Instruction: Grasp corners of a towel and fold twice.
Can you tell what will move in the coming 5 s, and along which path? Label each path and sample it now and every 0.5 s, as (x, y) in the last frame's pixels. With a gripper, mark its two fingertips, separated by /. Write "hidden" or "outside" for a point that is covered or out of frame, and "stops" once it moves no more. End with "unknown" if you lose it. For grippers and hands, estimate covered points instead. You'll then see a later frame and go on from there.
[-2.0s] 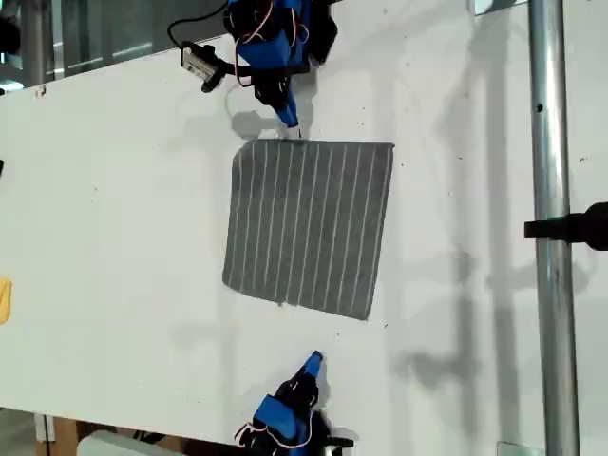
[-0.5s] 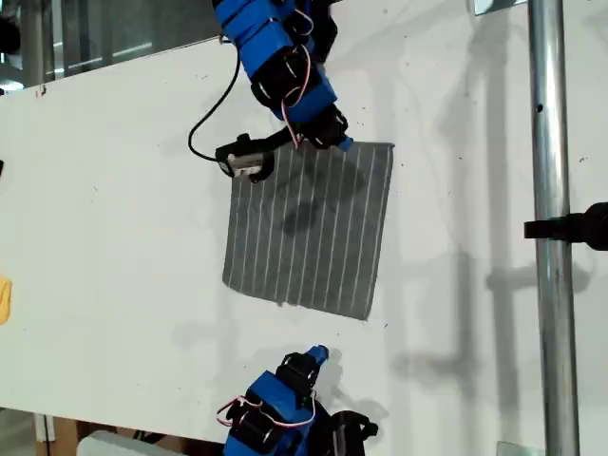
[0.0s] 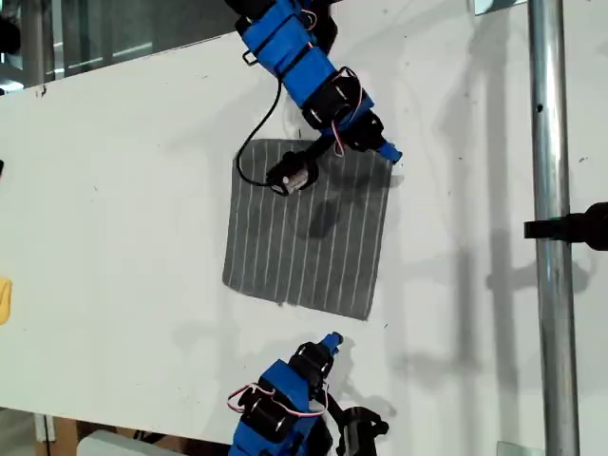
gray striped towel: (306, 225) (306, 225) (304, 224) (304, 223) (304, 223) (304, 223) (306, 224) (314, 232) (318, 238) (305, 235) (288, 234)
robot's left gripper: (335, 342)/(338, 337) (339, 346)/(342, 341) (341, 348)/(343, 344) (349, 324)/(357, 312) (351, 305)/(374, 288) (344, 298)/(362, 281) (355, 298)/(356, 297) (361, 315)/(362, 314) (348, 324)/(349, 323) (285, 303)/(286, 302) (236, 287)/(236, 287)
robot's right gripper: (364, 134)/(340, 109) (360, 142)/(338, 118) (360, 152)/(356, 147) (361, 155)/(361, 155) (361, 157)/(360, 157) (362, 159)/(361, 158) (362, 158)/(361, 157) (379, 165)/(379, 164) (362, 155)/(362, 154) (297, 149)/(297, 148) (249, 148)/(249, 148)

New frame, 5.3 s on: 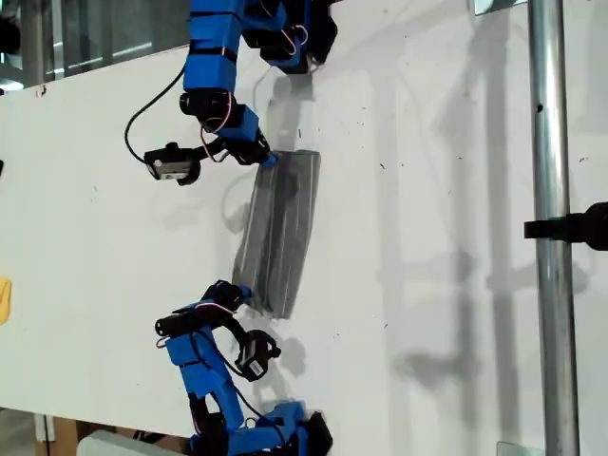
gray striped towel: (276, 234) (286, 236) (285, 235) (286, 238) (287, 240) (287, 240) (287, 240) (285, 233) (287, 196) (293, 156) (290, 178)
robot's left gripper: (246, 296)/(246, 295) (285, 306)/(285, 305) (279, 302)/(280, 300) (252, 324)/(259, 312) (278, 349)/(282, 344) (305, 369)/(305, 369) (311, 363)/(311, 363) (314, 365)/(314, 365) stops
robot's right gripper: (271, 157)/(270, 157) (303, 149)/(303, 149) (303, 152)/(303, 152) (293, 127)/(288, 104) (299, 109)/(300, 71) (299, 127)/(305, 84) (297, 147)/(306, 108) (294, 179)/(300, 161) (279, 149)/(280, 147) (273, 120)/(273, 120) (270, 172)/(270, 171)

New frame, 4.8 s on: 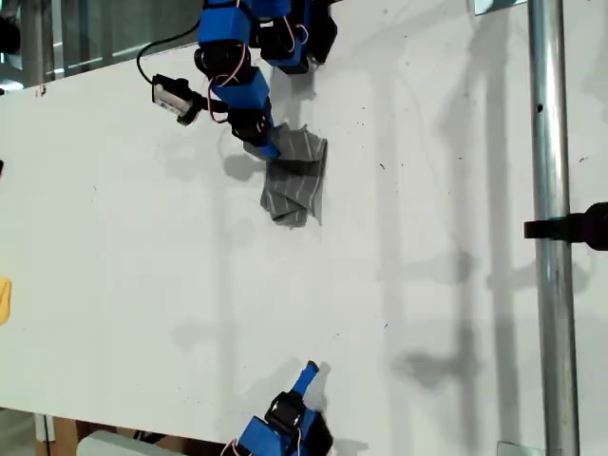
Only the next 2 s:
gray striped towel: (291, 172) (288, 187) (282, 214) stops
robot's left gripper: (316, 367)/(316, 367) (316, 367)/(316, 367) (318, 367)/(318, 367) (314, 358)/(314, 358) (310, 350)/(311, 349)
robot's right gripper: (270, 155)/(271, 154) (275, 194)/(275, 193) (234, 245)/(229, 215) (239, 187)/(236, 154) (275, 127)/(282, 104)

